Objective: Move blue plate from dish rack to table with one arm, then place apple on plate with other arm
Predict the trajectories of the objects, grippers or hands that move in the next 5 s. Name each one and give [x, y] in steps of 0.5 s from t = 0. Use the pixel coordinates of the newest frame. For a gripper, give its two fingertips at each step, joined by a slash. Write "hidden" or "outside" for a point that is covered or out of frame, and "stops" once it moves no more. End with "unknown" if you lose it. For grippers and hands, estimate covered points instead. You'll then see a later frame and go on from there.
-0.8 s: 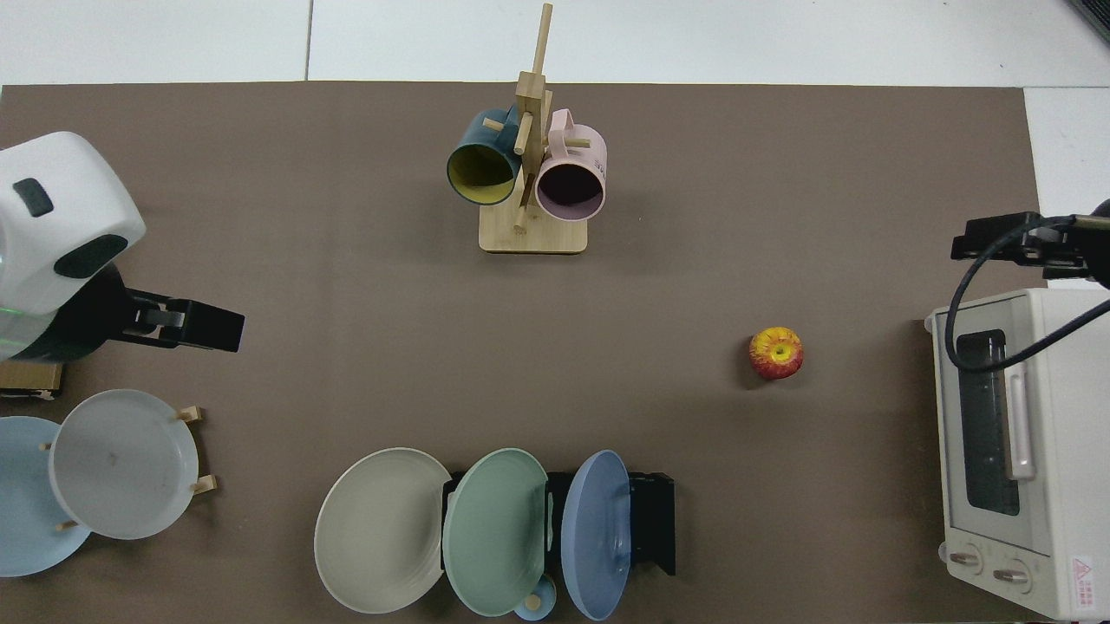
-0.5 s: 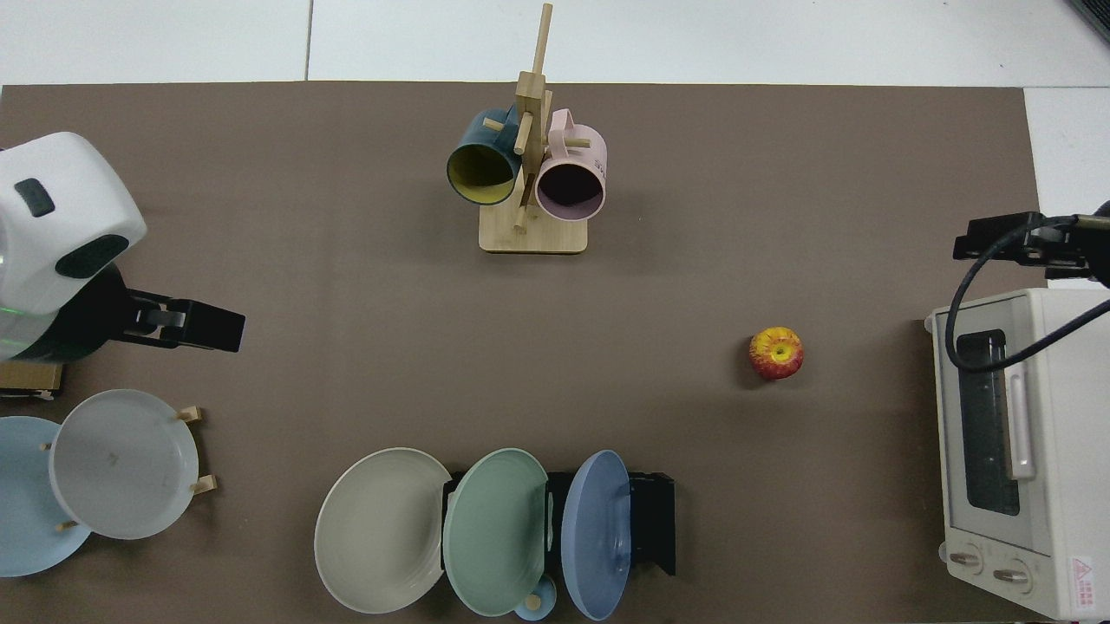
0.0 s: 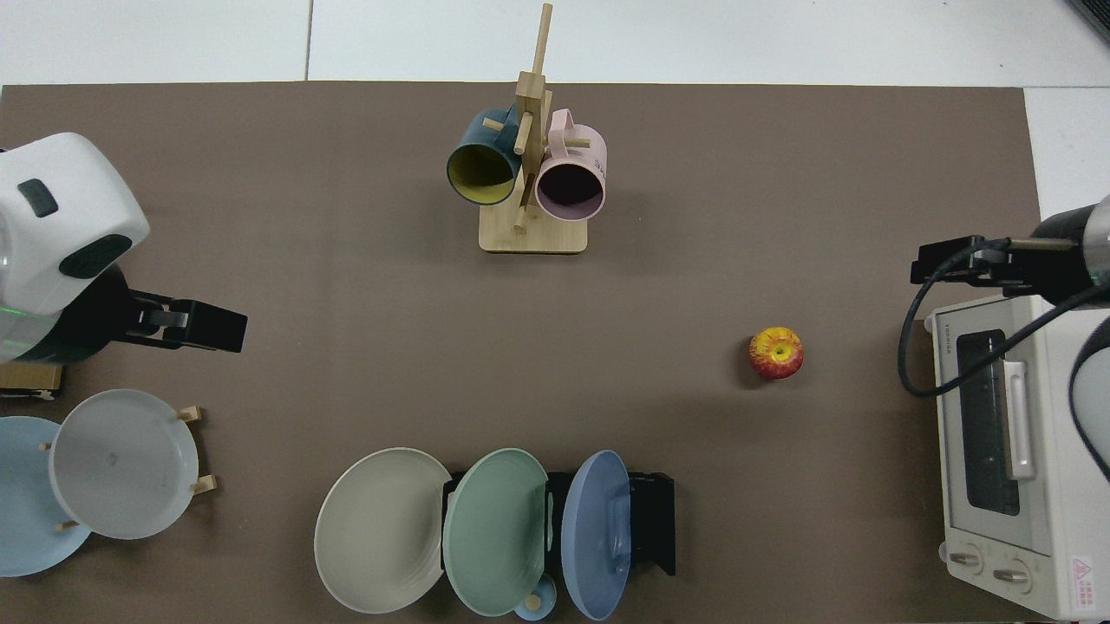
blue plate: [595, 534] [595, 534] [595, 534] [595, 534] [595, 534] [596, 535] [597, 540] [594, 551] [559, 493] [501, 381] [505, 355]
red-yellow apple: [775, 354] [775, 354] [775, 354] [775, 354] [775, 354] [780, 346] [795, 331] [833, 310] stops
robot's left gripper: [234, 339]/[128, 327] [240, 344]/[135, 331] [346, 411]/[246, 394] [509, 475]/[416, 461] [584, 504]/[503, 491] [601, 531]/[537, 521] [573, 528]/[567, 528] [573, 555]/[566, 554] [517, 473]/[510, 473] [452, 362]/[446, 362] [455, 335]/[451, 335]
robot's right gripper: [1002, 287]/[916, 276] [867, 305]/[795, 297] [820, 328]/[757, 320] [806, 336]/[746, 328] [805, 346]/[745, 339] [792, 350]/[750, 344] [816, 323]/[769, 317] [851, 301]/[799, 294] stops

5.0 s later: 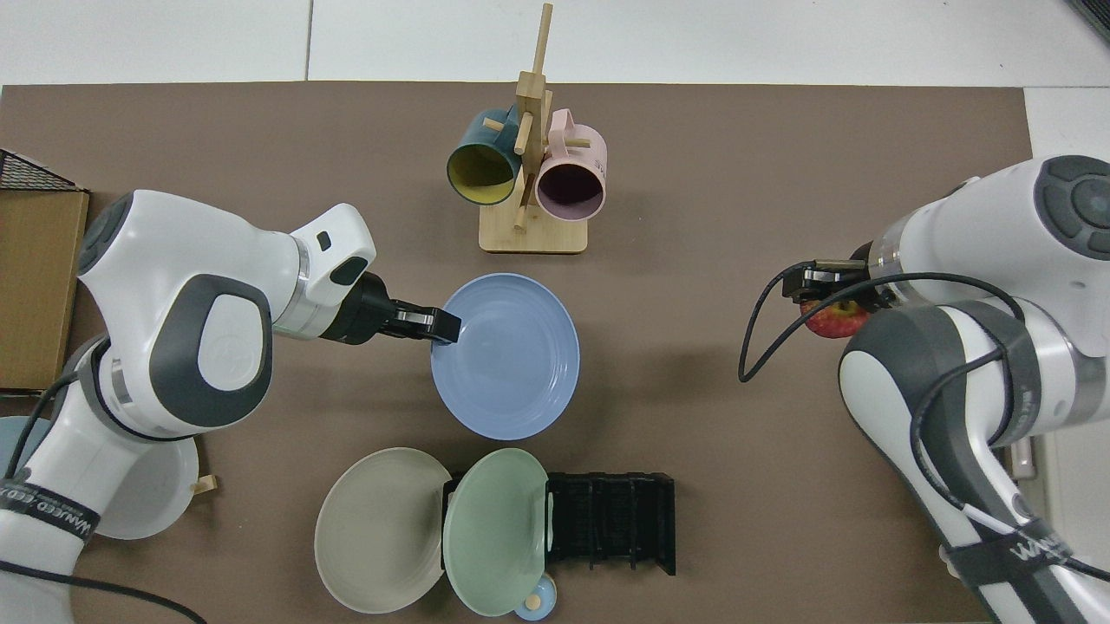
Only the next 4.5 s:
red-yellow apple: [834, 310] [836, 311] [836, 313] [814, 316] [732, 331] [607, 352] [527, 361] [517, 362] stops
robot's left gripper: [455, 336]/[450, 336] [451, 319]/[447, 319] [461, 334]/[453, 333] [460, 335]/[436, 332] [397, 311]/[358, 301] [321, 316]/[259, 296] [299, 330]/[209, 301] [287, 331]/[195, 303] [222, 314]/[126, 300] [213, 313]/[116, 299]
robot's right gripper: [852, 303]/[799, 296] [855, 305]/[802, 298] [855, 305]/[802, 298] [845, 307]/[792, 301] [751, 322]/[698, 313] [640, 352]/[591, 335] [561, 365]/[519, 347] [548, 369]/[493, 343] [612, 307]/[546, 289] [808, 224]/[735, 224]

